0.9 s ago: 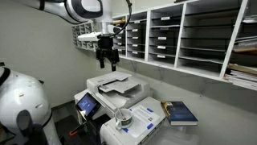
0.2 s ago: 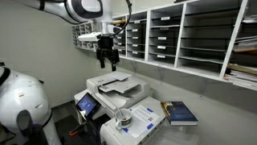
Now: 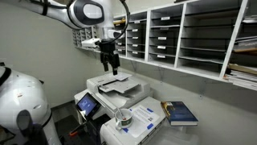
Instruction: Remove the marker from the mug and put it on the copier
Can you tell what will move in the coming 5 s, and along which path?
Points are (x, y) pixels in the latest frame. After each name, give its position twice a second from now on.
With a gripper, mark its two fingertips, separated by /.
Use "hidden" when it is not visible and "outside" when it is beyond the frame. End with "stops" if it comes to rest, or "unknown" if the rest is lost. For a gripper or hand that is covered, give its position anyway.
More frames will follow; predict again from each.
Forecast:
marker with red cap: (122, 114) (122, 114) (122, 114) (122, 114) (122, 114) (122, 114) (122, 114) (122, 114) (123, 112) (123, 106) (128, 101)
gripper: (116, 74)/(107, 71) (119, 98)/(116, 91) (119, 112)/(122, 104) (120, 114)/(127, 109) (117, 114)/(125, 110) (120, 115)/(126, 111) (119, 118)/(124, 114) (119, 119)/(123, 116) (121, 118)/(123, 117) (122, 106)/(123, 105) (128, 101)/(129, 100)

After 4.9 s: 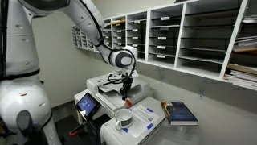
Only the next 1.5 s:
marker with red cap: (126, 99) (135, 106) (138, 109) (139, 112)
gripper: (124, 100)/(125, 98) (135, 107)/(135, 105) (138, 106)/(139, 105) (139, 106)/(141, 102)

